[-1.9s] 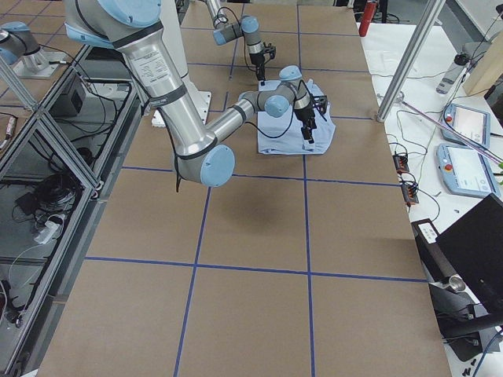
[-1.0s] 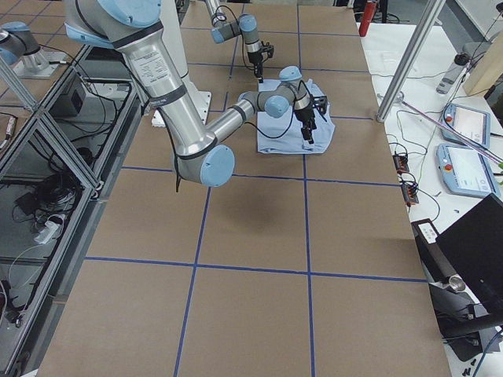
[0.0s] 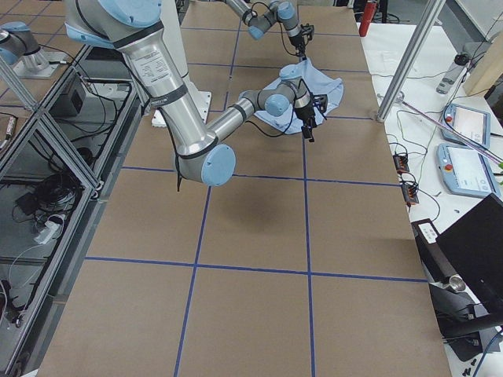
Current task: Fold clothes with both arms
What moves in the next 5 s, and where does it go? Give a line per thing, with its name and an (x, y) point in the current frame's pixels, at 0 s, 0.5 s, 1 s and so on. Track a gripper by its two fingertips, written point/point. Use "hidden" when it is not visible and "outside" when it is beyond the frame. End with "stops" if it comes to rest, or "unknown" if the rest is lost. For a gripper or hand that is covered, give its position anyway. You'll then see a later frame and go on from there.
light blue shirt: (301, 96) (306, 93) (311, 90) (314, 88) (314, 88) (314, 88) (314, 88) (309, 94) (304, 99) (292, 107) (274, 117)
robot's left gripper: (315, 60)/(315, 60) (338, 56)/(338, 56) (336, 48)/(333, 58) stops
robot's right gripper: (315, 128)/(312, 141) (314, 122)/(311, 136) (309, 105)/(303, 118) (299, 102)/(293, 112) (294, 107)/(290, 113) (291, 110)/(288, 115) (290, 111)/(288, 115) (291, 110)/(290, 111) (283, 120)/(283, 120) (252, 129)/(252, 130) (229, 129)/(229, 130)

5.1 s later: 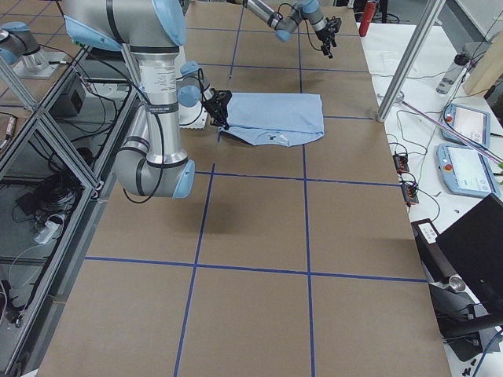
robot's right gripper: (228, 129)/(228, 130) (226, 124)/(223, 133) (219, 116)/(218, 127) (220, 109)/(220, 122) (222, 112)/(223, 122) (223, 115)/(225, 122) (221, 116)/(223, 122) (220, 117)/(222, 122) (223, 119)/(224, 121) (225, 119)/(225, 119) (226, 117)/(226, 117)

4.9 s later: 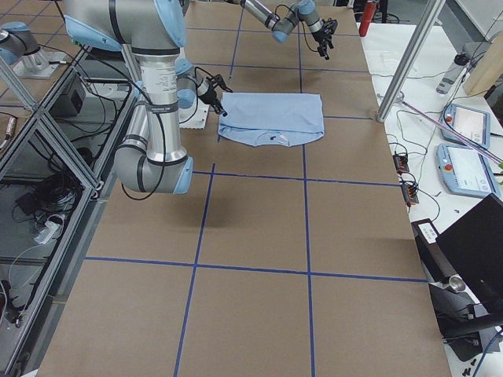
robot's right gripper: (226, 116)/(226, 116) (224, 127)/(224, 127) (214, 129)/(214, 129) (215, 123)/(213, 130) (221, 116)/(221, 129) (225, 121)/(227, 126) (226, 124)/(227, 127) (228, 125)/(228, 125) (229, 128)/(229, 128) (223, 133)/(223, 133) (221, 129)/(220, 133)

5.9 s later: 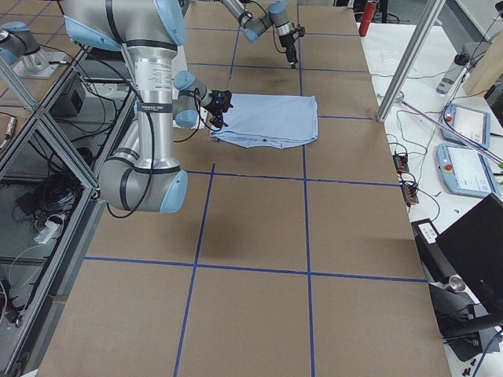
robot's left gripper: (297, 65)/(294, 70) (257, 75)/(256, 77) (233, 85)/(235, 85) (224, 90)/(227, 90) (220, 93)/(222, 94) (217, 95)/(219, 95) stops
robot's right gripper: (232, 109)/(227, 126) (235, 110)/(230, 127) (236, 110)/(230, 128) (237, 111)/(230, 129) (237, 111)/(230, 129) (237, 111)/(231, 129) (237, 112)/(231, 130) (237, 113)/(231, 130) (237, 113)/(231, 130) (238, 119)/(230, 135) (235, 123)/(226, 138)

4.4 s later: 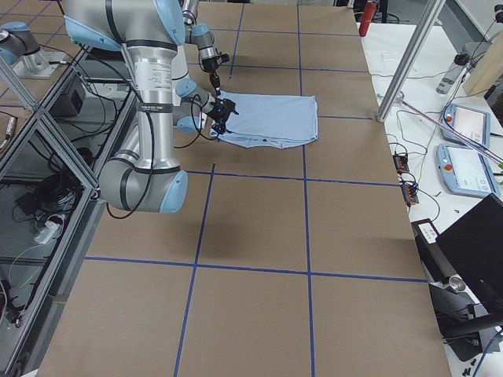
light blue shirt: (266, 119) (266, 119) (266, 119) (266, 119) (266, 119) (267, 119) (268, 118) (262, 113) (256, 109) (260, 112) (266, 114)
robot's left gripper: (218, 97)/(219, 97) (219, 97)/(219, 97) (218, 97)/(218, 97) (218, 97)/(218, 97) (218, 97)/(218, 97) (218, 97)/(218, 97) (219, 95)/(219, 95) (216, 71)/(216, 70) (217, 55)/(217, 55) (241, 65)/(241, 65) (264, 75)/(264, 75)
robot's right gripper: (237, 115)/(230, 132) (236, 123)/(227, 138) (231, 125)/(221, 139) (228, 128)/(219, 142) (228, 127)/(221, 138) (226, 130)/(223, 135) (228, 127)/(227, 128) (226, 109)/(226, 110) (225, 101)/(224, 102) (245, 105)/(245, 106) (267, 111)/(266, 111)

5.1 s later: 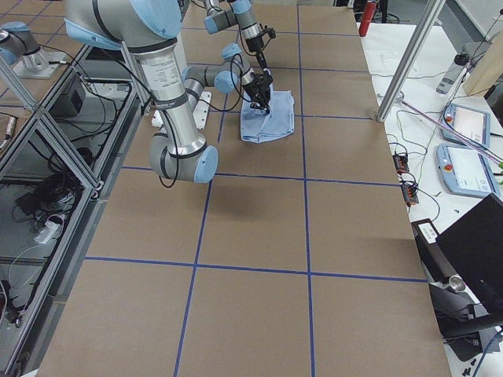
robot's left gripper: (265, 76)/(265, 76) (275, 81)/(275, 82) (276, 83)/(277, 83) (277, 83)/(277, 83) (278, 75)/(279, 81) stops
robot's right gripper: (269, 112)/(268, 112) (280, 119)/(279, 119) (282, 123)/(282, 123) (284, 121)/(282, 124) (280, 108)/(275, 120) (267, 111)/(266, 123) (265, 117)/(266, 128) (271, 116)/(272, 127) (287, 119)/(287, 130) (297, 110)/(298, 122) (282, 110)/(280, 121)

